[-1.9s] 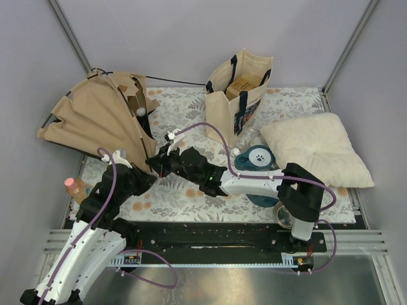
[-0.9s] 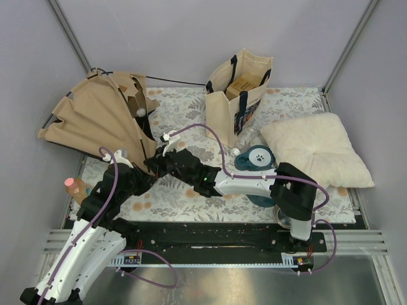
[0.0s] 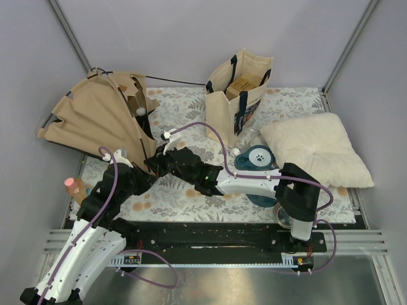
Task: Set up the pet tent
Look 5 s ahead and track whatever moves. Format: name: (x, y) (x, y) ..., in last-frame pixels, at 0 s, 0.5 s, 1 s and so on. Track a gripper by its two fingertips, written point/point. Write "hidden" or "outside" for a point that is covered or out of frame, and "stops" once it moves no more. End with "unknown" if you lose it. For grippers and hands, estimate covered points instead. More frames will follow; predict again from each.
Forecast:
tan fabric pet tent with black poles: (103, 118) (103, 118) (103, 118) (103, 118) (104, 118) (104, 119) (104, 119) (104, 119) (104, 119) (107, 121) (112, 127)
robot's left gripper: (156, 178)/(156, 178) (156, 178)/(156, 178) (156, 179)/(156, 179) (156, 179)/(156, 179) (157, 179)/(157, 179) (157, 178)/(157, 178) (155, 180)/(155, 180) (156, 178)/(156, 178) (156, 175)/(158, 174) (145, 171)/(157, 168) (129, 147)/(151, 137)
robot's right gripper: (146, 159)/(146, 159) (146, 159)/(146, 159) (145, 160)/(145, 160) (147, 160)/(147, 160) (149, 160)/(149, 160) (148, 159)/(148, 159) (149, 162)/(149, 162) (150, 161)/(150, 161) (152, 161)/(152, 161) (157, 165)/(157, 165) (163, 173)/(163, 173)

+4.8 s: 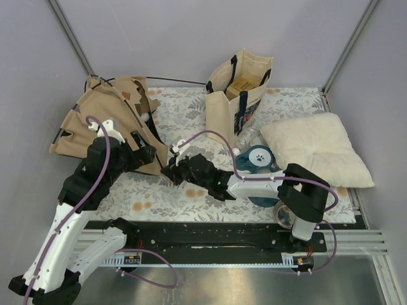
tan fabric pet tent with black poles: (111, 125) (114, 130) (112, 124) (111, 116) (111, 101) (106, 94) (139, 98) (167, 103) (177, 111) (169, 113) (147, 112)
robot's left gripper: (133, 156)/(155, 148) (124, 126)/(134, 119) (135, 116)/(136, 116) (130, 106)/(130, 106) (123, 99)/(124, 98) (124, 93)/(124, 93) (140, 97)/(140, 97) (165, 110)/(165, 110) (148, 118)/(148, 118) (135, 118)/(136, 118) (124, 113)/(125, 113)
robot's right gripper: (162, 170)/(162, 170) (165, 176)/(165, 176) (162, 178)/(170, 168) (160, 166)/(177, 148) (179, 150)/(199, 131) (210, 133)/(234, 119) (231, 129)/(256, 117) (243, 130)/(270, 116) (232, 135)/(258, 122) (229, 132)/(255, 120) (234, 125)/(260, 113)

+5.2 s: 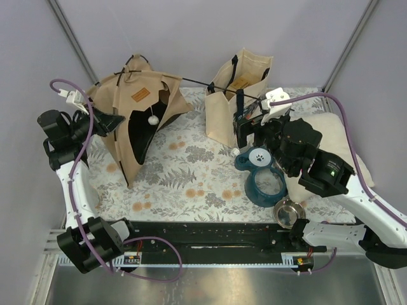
tan fabric pet tent with black poles: (135, 114) (146, 129) (146, 129) (146, 129) (146, 129) (154, 123) (167, 109) (164, 98) (158, 101) (152, 103) (148, 105)
robot's left gripper: (123, 116)/(124, 116) (115, 117)/(128, 119) (109, 120)/(129, 116) (114, 131)/(132, 124) (128, 148)/(145, 142) (115, 163)/(132, 153) (116, 165)/(133, 155) (122, 165)/(138, 156) (139, 151)/(151, 143) (153, 140)/(165, 134) (164, 149)/(177, 145)
robot's right gripper: (234, 122)/(261, 110) (231, 121)/(257, 110) (223, 125)/(247, 112) (224, 132)/(239, 114) (227, 127)/(235, 115) (232, 123)/(232, 122) (233, 122)/(234, 122) (208, 130)/(208, 129) (180, 145)/(181, 144) (175, 169)/(189, 163) (200, 198)/(210, 192)

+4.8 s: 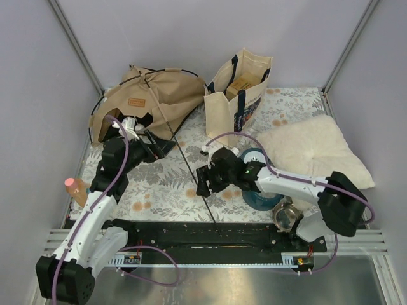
robot's left gripper: (162, 146)/(175, 142) (170, 159)/(184, 156) (166, 162)/(180, 160) (151, 166)/(167, 160) (152, 149)/(167, 145) (162, 129)/(171, 127) (167, 128)/(169, 127) (167, 129)/(167, 129) (165, 146)/(165, 146) (167, 157)/(167, 157) (167, 165)/(167, 165)
robot's right gripper: (197, 193)/(208, 187) (207, 211)/(214, 206) (211, 221)/(215, 218) (211, 217)/(211, 217) (200, 201)/(200, 201) (198, 202)/(198, 202) (196, 202)/(196, 202) (195, 201)/(195, 201) (186, 205)/(186, 205) (175, 197)/(175, 197) (170, 176)/(170, 176)

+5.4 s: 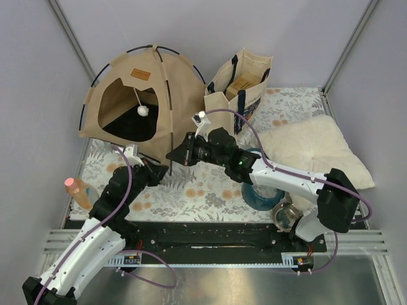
robot's right gripper: (168, 154)/(168, 154) (162, 144)/(162, 144) (160, 142)/(160, 142) (158, 139)/(158, 139) (159, 138)/(159, 138) (162, 138)/(162, 138) stops

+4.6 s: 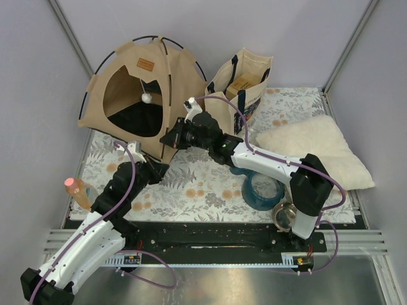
robot's right gripper: (162, 138)/(162, 138) (163, 139)/(163, 139) (164, 139)/(164, 139) (165, 142)/(165, 142) (165, 141)/(165, 141) (167, 140)/(167, 140) (165, 141)/(165, 141) (164, 139)/(164, 139) (163, 139)/(163, 139) (165, 143)/(165, 143) (169, 146)/(169, 146)

